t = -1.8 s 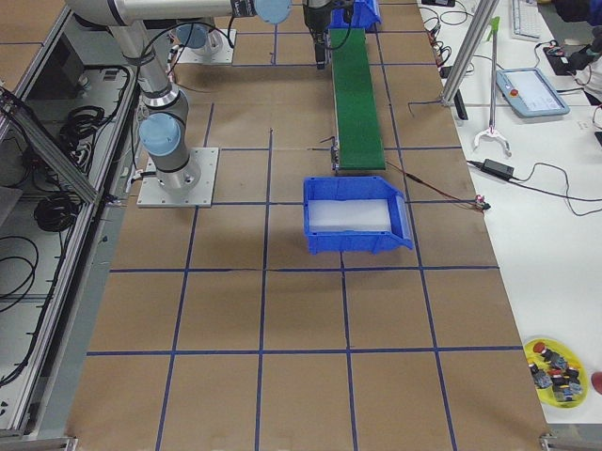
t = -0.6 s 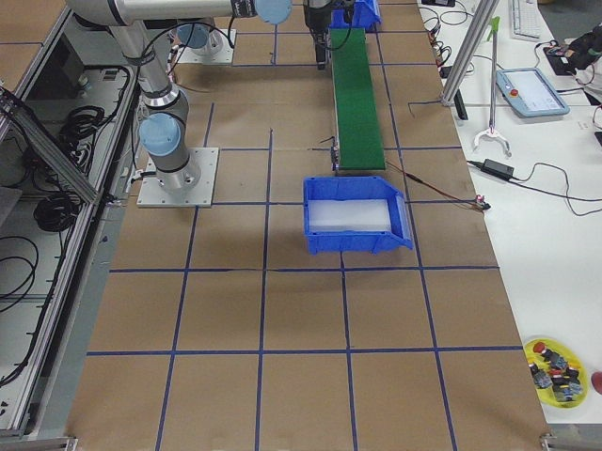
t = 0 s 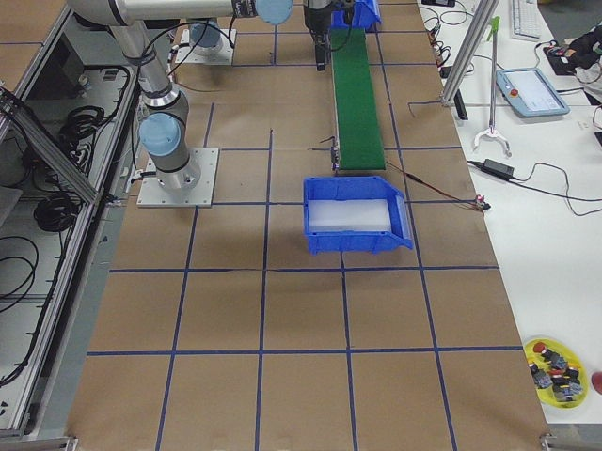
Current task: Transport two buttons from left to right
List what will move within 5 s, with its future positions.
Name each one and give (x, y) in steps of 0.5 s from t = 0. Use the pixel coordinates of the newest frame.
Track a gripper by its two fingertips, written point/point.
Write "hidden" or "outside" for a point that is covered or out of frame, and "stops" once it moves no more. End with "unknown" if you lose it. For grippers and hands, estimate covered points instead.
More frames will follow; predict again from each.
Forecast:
robot's left gripper: outside outside outside outside/(334, 0) (330, 3)/(331, 12) (329, 10)/(330, 18) (328, 13)/(329, 18) (328, 2)/(329, 5) outside outside (348, 4)/(349, 9)

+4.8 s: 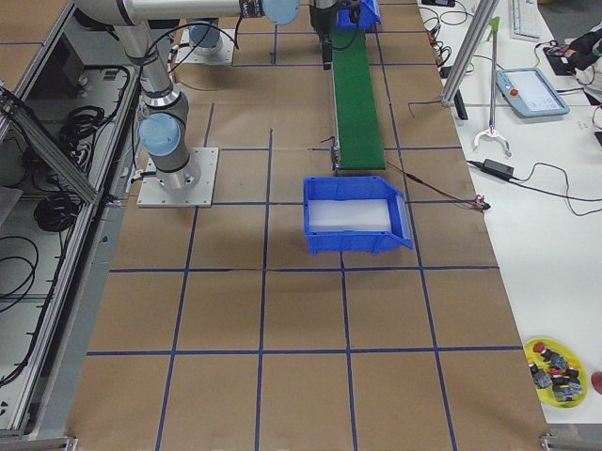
yellow-capped push button: hidden hidden (352, 38) (351, 44) (350, 49) (350, 52) (351, 55) (351, 58) (351, 61) (352, 64) (352, 67)
robot's left gripper: outside (350, 20)/(351, 25) (350, 40)/(352, 45) (350, 38)/(352, 46) (348, 18)/(351, 29) (343, 3)/(347, 14) outside outside outside outside outside/(349, 8)

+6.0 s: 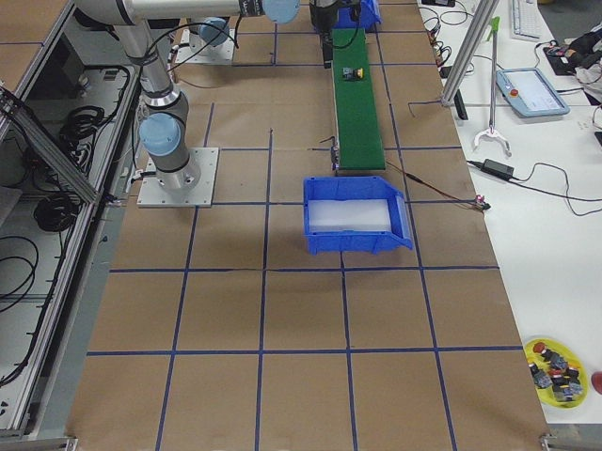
yellow-capped push button: (353, 74) (353, 78) (353, 81) (354, 85) (355, 89) (356, 92) (356, 95) (356, 99) (356, 104) (357, 107) (358, 112)
robot's left gripper: (348, 12)/(348, 16) outside/(348, 3) outside outside outside (343, 17)/(345, 21) (346, 34)/(348, 39) (347, 37)/(349, 42) (350, 29)/(354, 39) (348, 15)/(350, 26) outside/(336, 6)
robot's right gripper: (326, 50)/(328, 68) (326, 49)/(328, 68) (326, 51)/(328, 69) (326, 52)/(328, 70) (328, 54)/(330, 73) (332, 56)/(334, 75) (341, 63)/(344, 81) (356, 76)/(359, 95) (359, 85)/(362, 105) (357, 92)/(360, 111) (358, 100)/(360, 119)

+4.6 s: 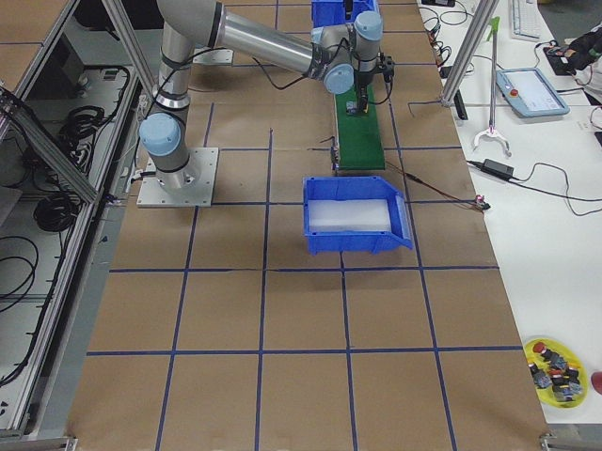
yellow-capped push button: (357, 108) (358, 113) (360, 118) (362, 122) (370, 124) (376, 134) (366, 172) (353, 193) (340, 209) (331, 215) (326, 219)
red-capped push button: hidden hidden hidden hidden hidden hidden (350, 66) (350, 69) (351, 73) (352, 76) (352, 80)
robot's left gripper: (345, 10)/(347, 21) outside/(333, 4) outside/(328, 1) stops
robot's right gripper: (358, 93)/(360, 112) (359, 102)/(361, 121) (359, 109)/(360, 127) (360, 121)/(361, 131) (372, 119)/(373, 126) (378, 132)/(380, 141) (366, 170)/(369, 181) (350, 193)/(353, 204) (340, 206)/(342, 216) (330, 214)/(332, 225) (327, 214)/(330, 227)

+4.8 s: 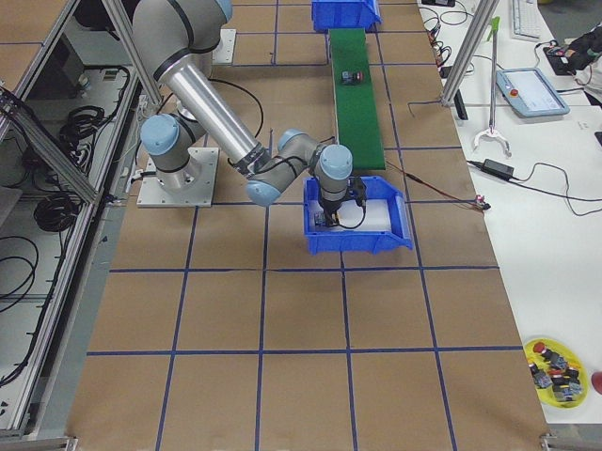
red-capped push button: (352, 78) (352, 82) (353, 86) (353, 90) (354, 93) (354, 97) (354, 101) (355, 105) (356, 109) (357, 113) (359, 117)
robot's right gripper: (327, 216)/(329, 226) (329, 209)/(332, 228) (338, 192)/(340, 217) (366, 148)/(370, 172) (374, 99)/(379, 121) (364, 74)/(367, 94) (359, 76)/(362, 95) (358, 82)/(362, 101) (361, 95)/(363, 114) (359, 99)/(360, 117) (354, 107)/(354, 125)

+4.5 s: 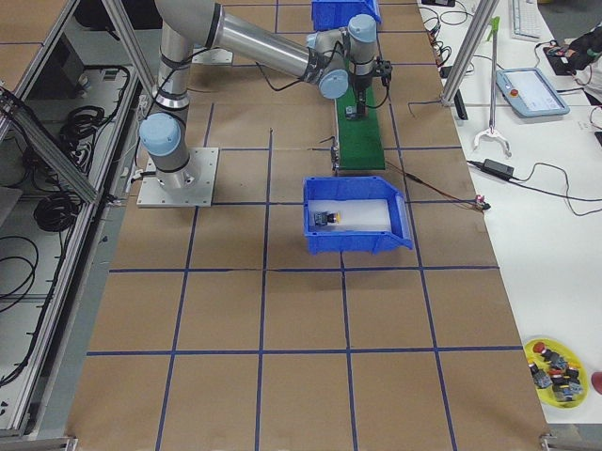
red-capped push button: (357, 113) (359, 116) (361, 120) (368, 133) (381, 154) (394, 176) (385, 190) (374, 205) (365, 217) stops
robot's right gripper: (360, 99)/(360, 117) (354, 106)/(354, 124) (351, 117)/(351, 129) (362, 124)/(363, 132) (381, 130)/(383, 139) (386, 174)/(389, 185) (372, 200)/(375, 211) (362, 213)/(364, 223) (355, 215)/(357, 226) (361, 206)/(365, 225) (368, 192)/(373, 217)

